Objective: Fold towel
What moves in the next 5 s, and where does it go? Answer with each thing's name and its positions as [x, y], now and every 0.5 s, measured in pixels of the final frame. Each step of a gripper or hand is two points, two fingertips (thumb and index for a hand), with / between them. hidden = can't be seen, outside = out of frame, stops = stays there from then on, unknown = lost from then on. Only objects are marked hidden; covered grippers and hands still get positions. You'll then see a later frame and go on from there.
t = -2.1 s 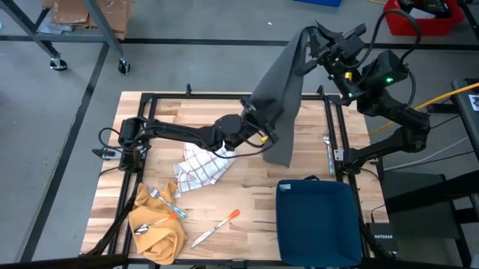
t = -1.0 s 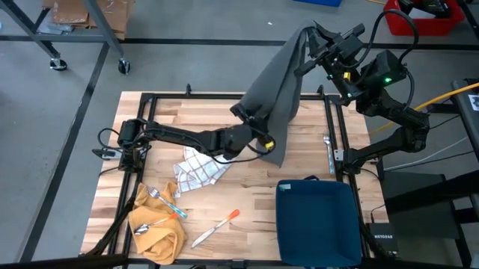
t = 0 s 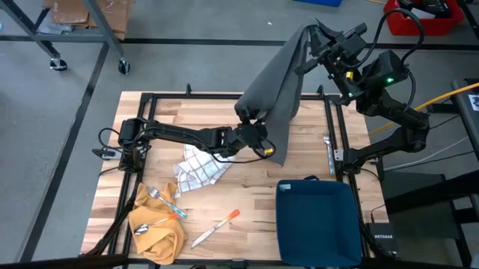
grey towel: [274, 97] [275, 97] [276, 96] [279, 95] [291, 87] [289, 75] [273, 59] [257, 41] [266, 49] [271, 64] [277, 78]
robot's left gripper: [259, 109]/[261, 117] [262, 110]/[266, 119] [262, 108]/[263, 109] [264, 115]/[264, 115] [234, 72]/[234, 72] [197, 25]/[197, 25] [185, 6]/[185, 6] outside [185, 5]/[185, 5] [194, 35]/[194, 35] [198, 40]/[198, 40]
robot's right gripper: [310, 17]/[310, 17] [310, 17]/[310, 17] [311, 16]/[311, 16] [317, 14]/[317, 14] outside outside outside outside outside [338, 21]/[338, 21] [358, 26]/[358, 26]

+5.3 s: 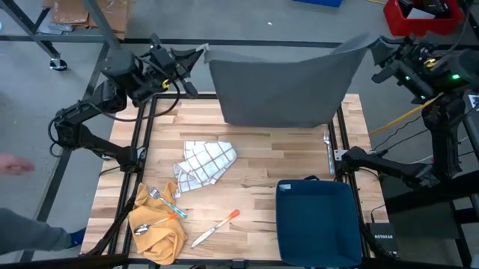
grey towel: [281, 87] [285, 98] [291, 116] [287, 131] [287, 130] [286, 128] [284, 126] [283, 131] [283, 140] stops
human hand: [22, 173]/[34, 167] [6, 208]/[13, 202] [9, 201]/[19, 197] [5, 206]/[16, 202] [4, 205]/[16, 200] [4, 204]/[16, 199] [3, 201]/[15, 197] [2, 195]/[13, 193] [2, 192]/[9, 192] outside outside
robot's left gripper: [202, 49]/[202, 49] [210, 75]/[210, 75] [207, 92]/[207, 92] [208, 102]/[208, 102] [216, 87]/[216, 87] [227, 78]/[227, 78] [229, 69]/[229, 69] [231, 71]/[231, 71] [229, 104]/[229, 104] [222, 126]/[222, 126] [221, 131]/[221, 131]
robot's right gripper: [365, 31]/[365, 31] [367, 50]/[367, 50] [375, 75]/[375, 75] [361, 95]/[361, 95] [362, 94]/[362, 94] [352, 95]/[352, 95] [342, 91]/[342, 91] [342, 92]/[342, 92] [338, 126]/[338, 126] [333, 133]/[333, 132] [336, 134]/[336, 134]

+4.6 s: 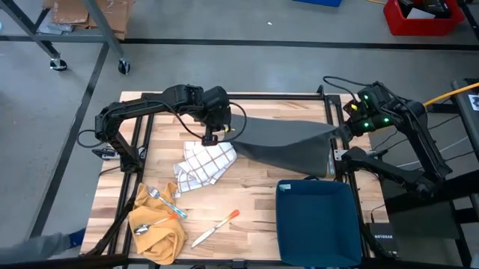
robot's left gripper: [222, 129]/[222, 129] [222, 128]/[222, 128] [232, 95]/[232, 95] [228, 93]/[228, 93] [224, 100]/[224, 100] [218, 122]/[218, 122] [217, 131]/[217, 131] [217, 130]/[217, 132] [232, 125]/[231, 131] [241, 134]/[241, 136] [241, 136]/[241, 136]
robot's right gripper: [332, 134]/[332, 134] [339, 130]/[339, 130] [349, 115]/[349, 115] [352, 112]/[352, 112] [346, 119]/[346, 119] [339, 136]/[339, 136] [336, 149]/[336, 149] [332, 153]/[334, 151] [327, 149]/[332, 146] [322, 137]/[327, 134] [315, 133]/[320, 130]

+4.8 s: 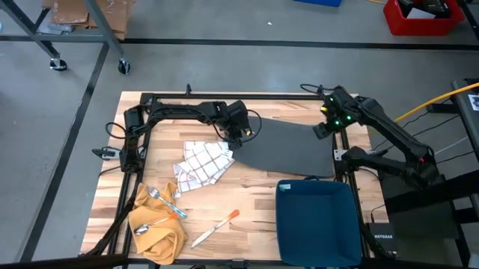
grey towel: [282, 146] [282, 146] [273, 140] [265, 133] [261, 130] stops
white checked cloth: [204, 164] [204, 164] [202, 164] [200, 163] [199, 163] [197, 163] [192, 164] [180, 155] stops
robot's left gripper: [241, 136]/[241, 136] [243, 129]/[243, 129] [237, 120]/[237, 120] [227, 106]/[227, 106] [229, 125]/[229, 125] [221, 144]/[221, 144] [203, 147]/[203, 147] [178, 138]/[178, 138] [195, 129]/[195, 129] [215, 113]/[215, 114] [214, 113]/[214, 114]
robot's right gripper: [318, 133]/[323, 131] [308, 133]/[313, 131] [306, 134]/[312, 132] [306, 134]/[311, 132] [305, 133]/[311, 131] [305, 131]/[310, 129] stops

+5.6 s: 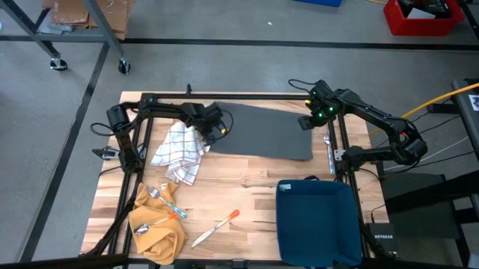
grey towel: [260, 132] [260, 144] [264, 152] [266, 154] [265, 154] [265, 154] [265, 154] [265, 154] [264, 159] [263, 162] [263, 163]
robot's left gripper: [208, 132]/[208, 132] [210, 158]/[210, 158] [232, 183]/[231, 183] [245, 178]/[245, 179] [252, 170]/[252, 170] [254, 135]/[254, 135] [244, 133]/[244, 133] [227, 146]/[227, 146] [218, 167]/[218, 167] [220, 179]/[220, 179] [241, 173]/[241, 174]

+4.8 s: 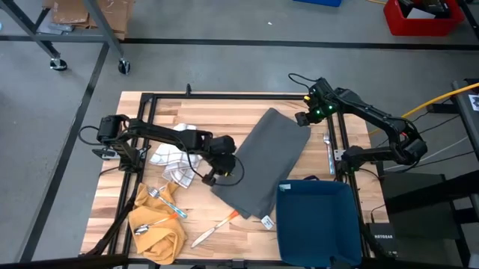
grey towel: [263, 163] [263, 163] [263, 163] [261, 162] [254, 157] [245, 155] [244, 155] stops
robot's left gripper: [230, 175]/[230, 175] [254, 171]/[254, 171] [257, 155]/[257, 155] [251, 152]/[251, 152] [241, 145]/[241, 145] [228, 147]/[228, 147] [232, 140]/[232, 140] [218, 157]/[218, 157] [217, 171]/[215, 176] [215, 185]/[209, 193] [213, 192]/[207, 199]
robot's right gripper: [298, 124]/[303, 122] [298, 124]/[303, 122] [298, 124]/[303, 122] [298, 123]/[303, 122] [299, 123]/[304, 121] [297, 124]/[302, 122] [286, 132]/[289, 130] [266, 159]/[266, 153] [255, 178]/[254, 169] [251, 208]/[247, 196] [248, 209]/[244, 198]

